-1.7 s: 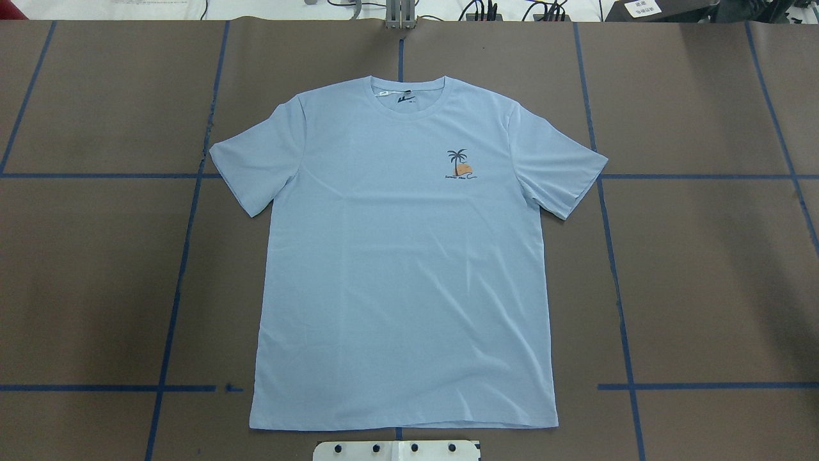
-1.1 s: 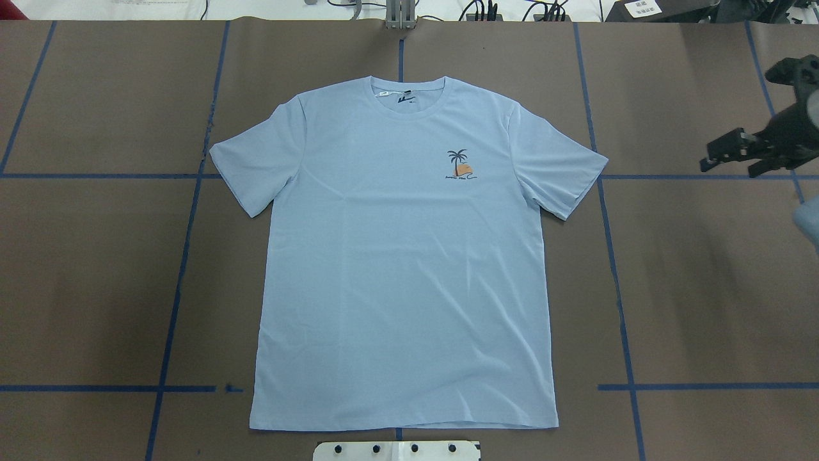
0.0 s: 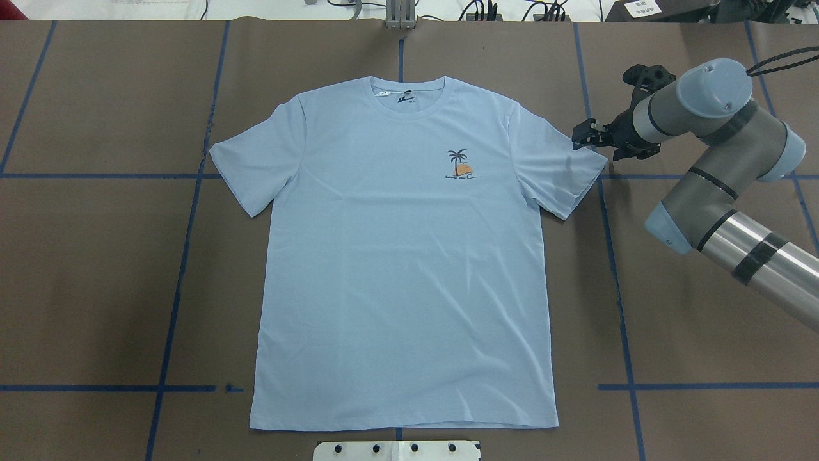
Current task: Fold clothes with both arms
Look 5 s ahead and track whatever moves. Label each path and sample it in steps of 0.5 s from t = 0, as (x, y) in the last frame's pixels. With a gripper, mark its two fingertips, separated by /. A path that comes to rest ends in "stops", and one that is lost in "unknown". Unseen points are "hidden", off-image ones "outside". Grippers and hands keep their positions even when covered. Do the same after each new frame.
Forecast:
robot's left gripper: outside outside outside outside outside outside/(14, 138) (141, 139)/(181, 137) (195, 151)/(233, 150) (215, 155)/(235, 154) (249, 141)/(250, 141) (317, 162)/(319, 161)
robot's right gripper: (577, 147)/(614, 157) (589, 157)/(609, 162) (580, 158)/(581, 158) (496, 128)/(497, 128) (433, 137)/(445, 142) (406, 144)/(447, 162) (473, 167)/(515, 186) (490, 172)/(532, 192) (492, 173)/(533, 192) (495, 175)/(537, 194) (499, 178)/(540, 197)

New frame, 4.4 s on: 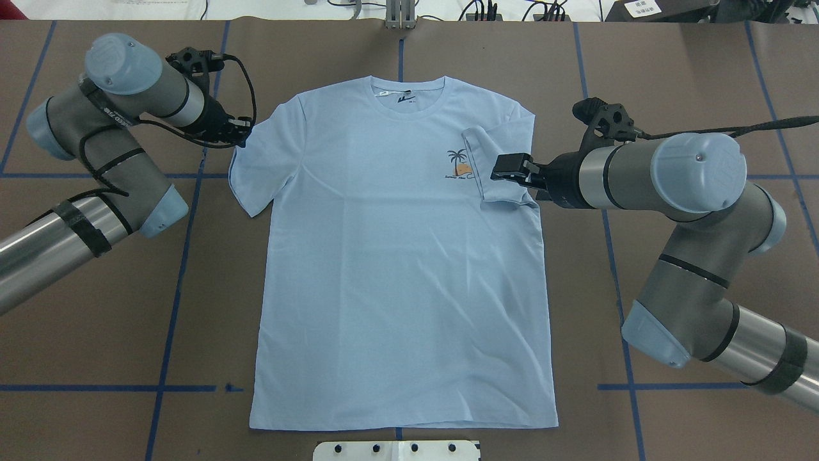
robot's left gripper: (240, 144)/(245, 143) (303, 158)/(304, 158) (350, 160)/(352, 159) (366, 176)/(394, 164) (347, 233)/(384, 216) (337, 248)/(374, 231) (335, 256)/(373, 239) (336, 257)/(373, 239) (341, 267)/(378, 248) (306, 374)/(348, 352) (247, 434)/(288, 415)
robot's right gripper: (495, 175)/(536, 194) (498, 177)/(539, 196) (502, 180)/(543, 199) (496, 190)/(538, 209) (491, 293)/(536, 314) (509, 375)/(553, 399) (521, 395)/(564, 420) (538, 409)/(556, 419) (555, 421)/(556, 421) stops

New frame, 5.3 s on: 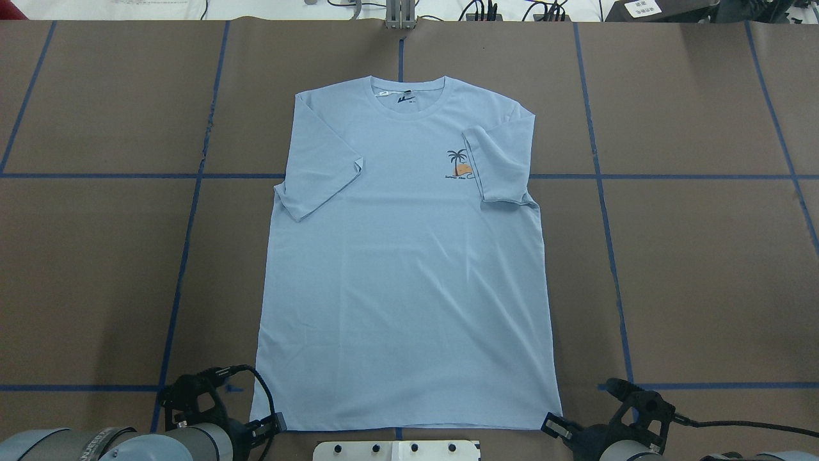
light blue T-shirt: (406, 257) (406, 257) (406, 257) (406, 257) (406, 257) (407, 258) (412, 262) (417, 266) (422, 267) (419, 209) (416, 181)
robot's left gripper: (238, 442)/(277, 425) (240, 440)/(273, 425) (240, 438)/(271, 425) (242, 436)/(270, 424) (244, 435)/(269, 424) (250, 432)/(263, 427) (272, 424)/(274, 423) (281, 418)/(282, 417) (278, 399)/(278, 399) (291, 220)/(292, 220) (287, 123)/(287, 123)
robot's right gripper: (556, 421)/(557, 422) (557, 421)/(558, 421) (559, 421)/(560, 421) (559, 421)/(560, 421) (559, 421)/(560, 422) (559, 422)/(560, 422) (562, 420)/(563, 421) (571, 419)/(572, 419) (595, 391)/(596, 392) (564, 235)/(565, 235) (543, 130)/(543, 131)

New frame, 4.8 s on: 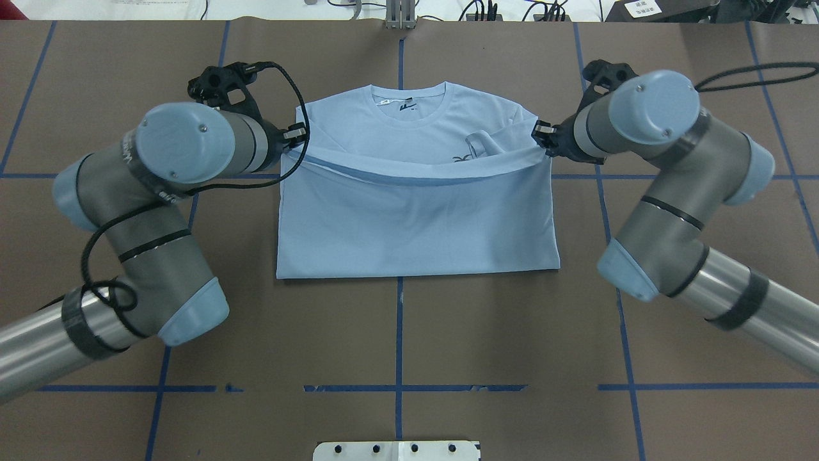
light blue T-shirt: (417, 186) (415, 172) (413, 167) (412, 165) (412, 165) (412, 165) (414, 166) (442, 191) (491, 271) (507, 343) (508, 344)
robot's left gripper: (286, 146)/(287, 146) (287, 103)/(288, 102) (285, 102)/(292, 100) (284, 97)/(303, 91) (277, 111)/(296, 104) (272, 115)/(292, 108) (272, 115)/(291, 108) (277, 117)/(296, 110) (300, 150)/(320, 140) (328, 248)/(352, 235) (335, 294)/(361, 280)
robot's right gripper: (551, 154)/(551, 154) (533, 107)/(533, 107) (525, 100)/(527, 101) (521, 131)/(552, 142) (539, 206)/(577, 230) (524, 210)/(557, 235) (543, 222)/(549, 227) (583, 259)/(584, 260) (604, 400)/(606, 401) outside outside

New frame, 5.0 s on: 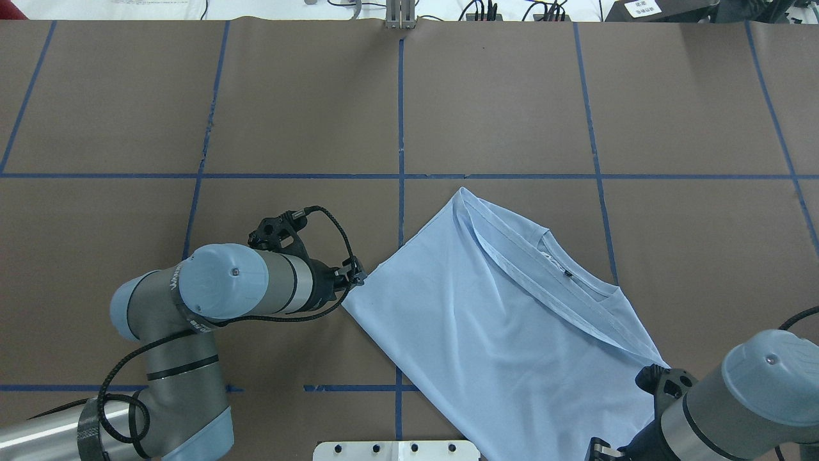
light blue T-shirt: (508, 344) (508, 344) (508, 344) (509, 344) (506, 339) (468, 291) (437, 237) (428, 220) stops
robot's left gripper: (336, 293)/(361, 279) (336, 300)/(359, 288) (340, 302)/(357, 293) (353, 299)/(353, 298) (354, 282)/(355, 282) (347, 169)/(348, 169) (356, 94)/(357, 94) (361, 80)/(363, 79) (356, 87)/(369, 79) (333, 107)/(347, 99) (334, 113)/(348, 104)
robot's right gripper: outside outside outside (579, 457)/outside (580, 446)/outside (581, 434)/outside (578, 405)/(634, 442) (532, 322)/(578, 358) (509, 280)/(549, 314) (488, 298)/(530, 324) (478, 307)/(521, 330)

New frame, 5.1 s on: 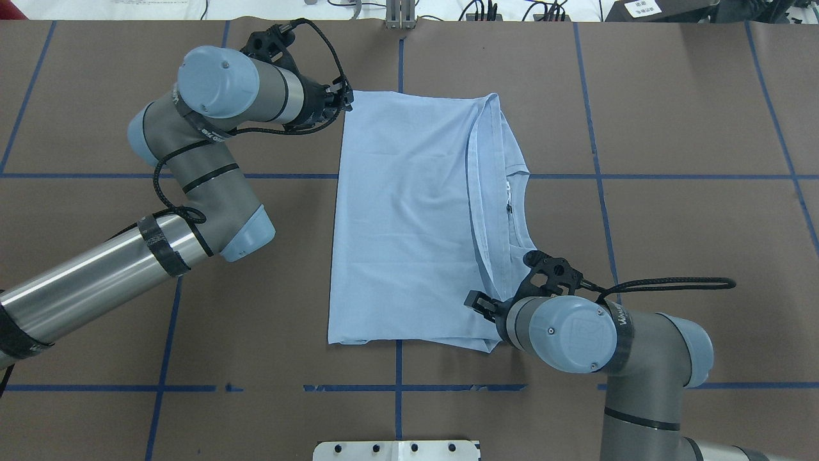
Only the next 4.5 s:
robot's left gripper: (335, 114)/(349, 105) (337, 118)/(352, 109) (337, 119)/(352, 110) (337, 120)/(352, 111) (339, 123)/(354, 114) (337, 126)/(352, 117) (338, 133)/(354, 123) (341, 204)/(358, 191) (340, 292)/(361, 276) (338, 344)/(362, 329)
robot's right gripper: (479, 306)/(521, 329) (486, 308)/(522, 327) (496, 313)/(515, 323) (496, 311)/(518, 323) (506, 316)/(512, 320) (509, 314)/(511, 315) (509, 310)/(510, 311) (517, 317)/(519, 318) (522, 322)/(523, 323) (522, 322)/(524, 323)

